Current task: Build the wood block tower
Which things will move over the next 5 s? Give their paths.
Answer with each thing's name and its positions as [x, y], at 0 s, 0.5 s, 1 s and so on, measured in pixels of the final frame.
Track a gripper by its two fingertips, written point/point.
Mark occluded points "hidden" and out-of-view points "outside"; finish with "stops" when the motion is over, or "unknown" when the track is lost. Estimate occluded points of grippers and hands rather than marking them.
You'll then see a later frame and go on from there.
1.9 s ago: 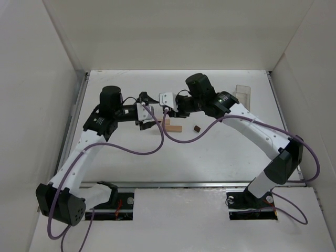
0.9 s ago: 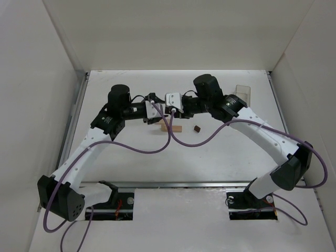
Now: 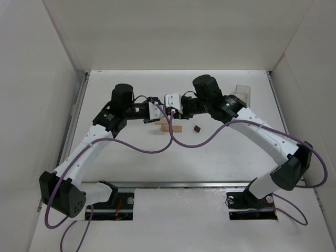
reddish-brown house-shaped block: hidden hidden [167, 106] [169, 103] [170, 101] [170, 101] [170, 101] [170, 101] [170, 100] [171, 104] [171, 108]
robot's left gripper: [168, 108]/[168, 114] [167, 108]/[168, 114] [165, 104]/[167, 110] [167, 99]/[168, 105] [167, 99]/[168, 105] [167, 99]/[169, 105] [167, 99]/[169, 105] [167, 99]/[169, 105] [167, 97]/[169, 108] [164, 85]/[168, 103] [167, 95]/[167, 109]
robot's right gripper: [169, 114]/[169, 108] [171, 122]/[170, 101] [194, 97]/[210, 82] [185, 101]/[190, 87] [177, 107]/[178, 95] [175, 108]/[175, 98] [174, 108]/[174, 97] [173, 105]/[173, 99] [173, 103]/[173, 97] [175, 107]/[176, 101] [173, 112]/[174, 106]

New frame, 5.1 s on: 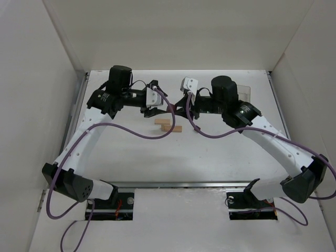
reddish-brown house-shaped block: [171, 108] [169, 111] [169, 110] [166, 111] [160, 114] [159, 120] hidden hidden hidden hidden hidden
robot's left gripper: [168, 97]/[168, 111] [171, 106]/[170, 117] [170, 106]/[169, 115] [170, 107]/[169, 114] [161, 111]/[161, 117] [159, 117]/[160, 122] [163, 116]/[163, 122] stops
robot's right gripper: [173, 112]/[174, 106] [170, 114]/[171, 108] [169, 114]/[170, 108] [169, 114]/[170, 107] [177, 122]/[184, 104] [184, 123]/[193, 106] [186, 120]/[196, 104] stops

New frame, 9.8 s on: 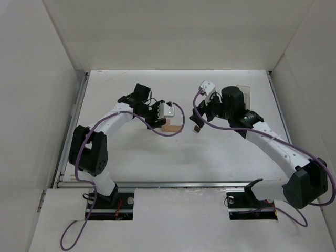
small dark brown block: [197, 129] [197, 129] [197, 129] [197, 129] [194, 127] [187, 127] [183, 127] [182, 127] [181, 127] stops
robot's left gripper: [162, 116]/[162, 127] [161, 109]/[162, 125] [130, 99]/[147, 115] [122, 105]/[142, 115] [122, 104]/[142, 113] [121, 107]/[141, 115] [118, 109]/[139, 117] stops
robot's right gripper: [189, 117]/[200, 103] [197, 115]/[205, 111] [195, 130]/[202, 126] [195, 128]/[199, 126] [194, 130]/[196, 128] [185, 124]/[187, 124] [186, 127]/[188, 127] [181, 124]/[183, 124] [181, 125]/[183, 126] stops

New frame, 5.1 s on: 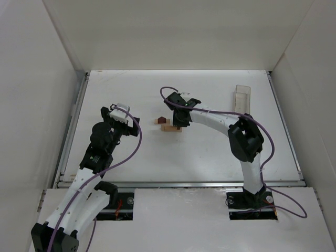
robot's right gripper: [178, 125]/[180, 125] [178, 125]/[180, 126] [179, 125]/[181, 125] [179, 126]/[181, 126] [180, 127]/[182, 127] [180, 126]/[182, 127] [180, 126]/[182, 127] [180, 127]/[182, 127] [178, 127]/[183, 127] [178, 126]/[184, 126] [183, 101]/[190, 103]

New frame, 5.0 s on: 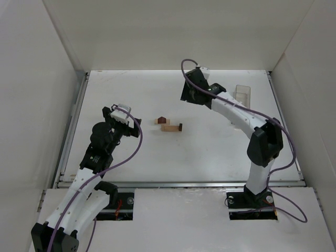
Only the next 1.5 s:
robot's right gripper: [184, 96]/[194, 98] [280, 72]/[290, 91] [278, 78]/[290, 96] [277, 78]/[288, 96]

